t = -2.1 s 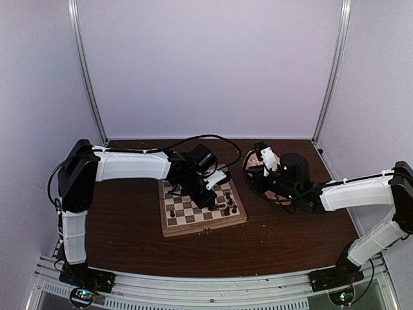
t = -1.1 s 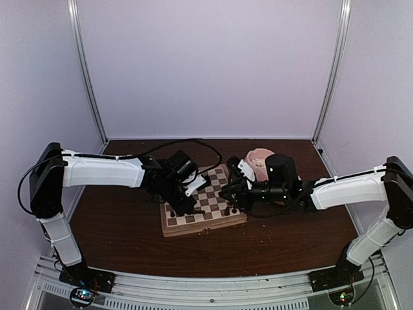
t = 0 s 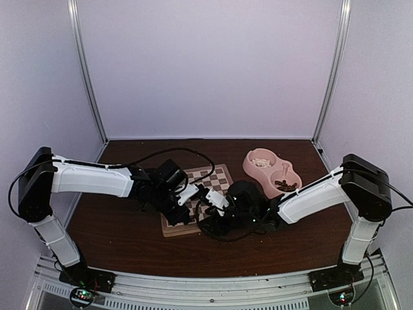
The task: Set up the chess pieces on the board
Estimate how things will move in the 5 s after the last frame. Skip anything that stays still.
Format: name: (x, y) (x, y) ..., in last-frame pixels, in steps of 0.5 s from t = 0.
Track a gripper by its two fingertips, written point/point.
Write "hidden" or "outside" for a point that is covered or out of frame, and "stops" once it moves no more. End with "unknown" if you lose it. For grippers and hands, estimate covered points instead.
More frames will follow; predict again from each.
dark chess piece: (190, 219) hidden hidden hidden hidden (166, 190) (169, 193) (178, 203) hidden hidden hidden
slender dark chess piece: hidden hidden hidden hidden hidden (184, 222) (192, 212) (214, 183) (228, 169) (235, 167) (243, 165)
robot's left gripper: (187, 218)/(188, 220) (186, 220)/(187, 222) (188, 217)/(189, 219) (190, 214)/(191, 215) (187, 208)/(188, 209) (167, 184)/(168, 186) (167, 188)/(169, 189) (181, 202)/(182, 204) (184, 205)/(185, 207) stops
robot's right gripper: (198, 225)/(206, 213) (196, 232)/(204, 215) (193, 230)/(201, 212) (191, 225)/(198, 209) (190, 221)/(195, 211) (187, 227)/(190, 220) (194, 222)/(195, 218) (219, 172)/(221, 170) (234, 178)/(237, 176) (248, 172)/(251, 171) (250, 170)/(253, 169)

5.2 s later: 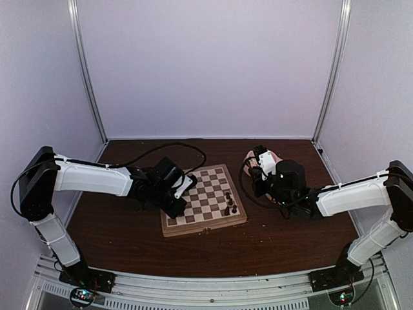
slender dark chess piece: (246, 163) (246, 163) (259, 162) (274, 161) hidden hidden hidden hidden hidden hidden hidden
robot's left gripper: (182, 208)/(183, 210) (177, 204)/(187, 212) (174, 183)/(185, 189) (176, 185)/(187, 190) (177, 186)/(187, 190) (179, 188)/(187, 192) (182, 189)/(185, 191) (184, 192)/(186, 193) (189, 204)/(190, 205) (189, 207)/(191, 208) (188, 206)/(194, 210)
robot's right gripper: (250, 170)/(253, 169) (250, 170)/(253, 169) (254, 169)/(257, 168) (277, 167)/(280, 167) (279, 177)/(282, 178) (280, 178)/(283, 179) (279, 173)/(282, 174) (278, 173)/(281, 174) stops

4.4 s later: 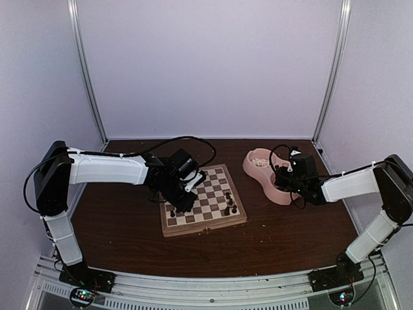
robot's left gripper: (189, 206)/(191, 207) (188, 206)/(194, 210) (183, 201)/(190, 206) (176, 201)/(182, 205) (177, 204)/(181, 206) (178, 206)/(181, 208) (179, 208)/(182, 209) (175, 207)/(184, 212) (174, 173)/(196, 182) (192, 175)/(212, 175) (212, 184)/(230, 183)

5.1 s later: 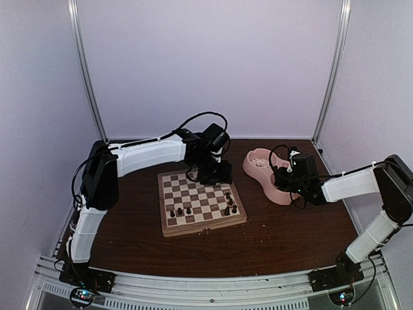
dark chess pawn: (228, 195) (228, 195) (228, 195) (226, 196) (223, 197) (220, 198) (219, 197) (214, 201) (208, 205) (202, 206) (206, 206)
robot's left gripper: (216, 184)/(231, 183) (215, 188)/(228, 189) (217, 191)/(230, 192) (217, 193)/(230, 195) (218, 194)/(225, 195) (217, 195)/(221, 196) (209, 193)/(219, 195) (206, 192)/(219, 195) (206, 193)/(221, 196) (200, 202)/(212, 204) (201, 202)/(209, 203)

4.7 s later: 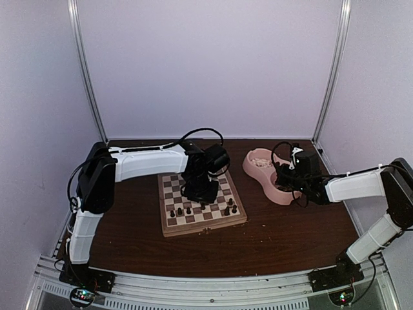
dark chess pawn: (203, 206) (208, 205) (205, 207) (202, 206) (197, 205) (189, 205) (183, 205) stops
robot's left gripper: (199, 201)/(211, 203) (201, 203)/(209, 204) (203, 206)/(209, 206) (201, 204)/(205, 205) (201, 195)/(203, 196) (183, 181)/(186, 182) (170, 178)/(175, 179) (174, 190)/(185, 195) (178, 196)/(187, 202) (179, 200)/(186, 204) (183, 201)/(185, 202)

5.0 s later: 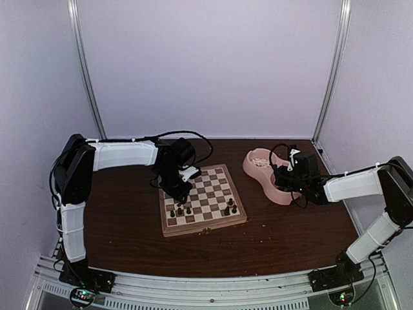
dark chess pawn: (181, 203) (184, 197) (185, 193) (185, 193) (185, 193) hidden (185, 193) (185, 193) hidden hidden hidden
slender dark chess piece: hidden hidden hidden (259, 162) (239, 166) (219, 170) (213, 189) (207, 200) (204, 199) stops
robot's left gripper: (183, 201)/(185, 202) (187, 191)/(189, 193) (188, 190)/(191, 192) (186, 183)/(196, 188) (189, 169)/(200, 175) (188, 180)/(196, 193) (193, 183)/(196, 201) (201, 186)/(201, 202) (200, 193)/(200, 208) (201, 197)/(200, 209) (201, 196)/(201, 201)
robot's right gripper: (275, 171)/(278, 172) (275, 171)/(278, 172) (275, 171)/(278, 172) (267, 169)/(269, 170) (241, 170)/(243, 169) (221, 171)/(222, 170) (221, 194)/(222, 194) (214, 203)/(214, 203) (210, 201)/(211, 201) (208, 200)/(209, 200) (206, 198)/(208, 199)

